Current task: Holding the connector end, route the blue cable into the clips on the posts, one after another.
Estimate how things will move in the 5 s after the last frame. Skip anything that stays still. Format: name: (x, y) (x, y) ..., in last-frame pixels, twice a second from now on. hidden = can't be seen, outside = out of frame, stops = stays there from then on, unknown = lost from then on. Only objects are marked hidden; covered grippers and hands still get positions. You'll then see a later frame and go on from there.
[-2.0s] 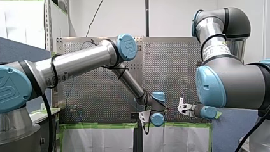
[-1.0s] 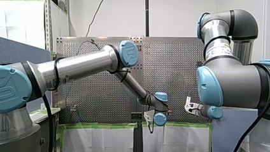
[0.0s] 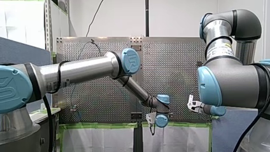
robot's left gripper: (165, 112) (163, 111) (163, 111) (163, 111) (163, 109) (160, 109) (162, 110) (159, 108) (158, 106) (157, 106) (156, 105)
robot's right gripper: (193, 108) (190, 106) (193, 107) (193, 110) (193, 108) (193, 106) (191, 110) (190, 106) (189, 103) stops

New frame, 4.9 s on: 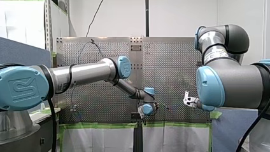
robot's left gripper: (156, 106) (157, 106) (158, 108) (161, 107) (162, 113) (163, 115) (168, 108) (169, 108) (166, 110) stops

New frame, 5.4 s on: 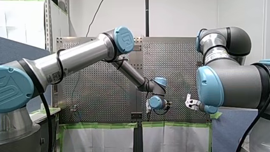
robot's left gripper: (168, 105) (162, 96) (157, 91) (149, 83) (143, 77) (140, 71) (136, 67) (130, 65) (124, 71) stops
robot's right gripper: (191, 104) (190, 104) (189, 105) (189, 105) (189, 105) (188, 105) (188, 105) (193, 102) (192, 95) (191, 89) (191, 89)

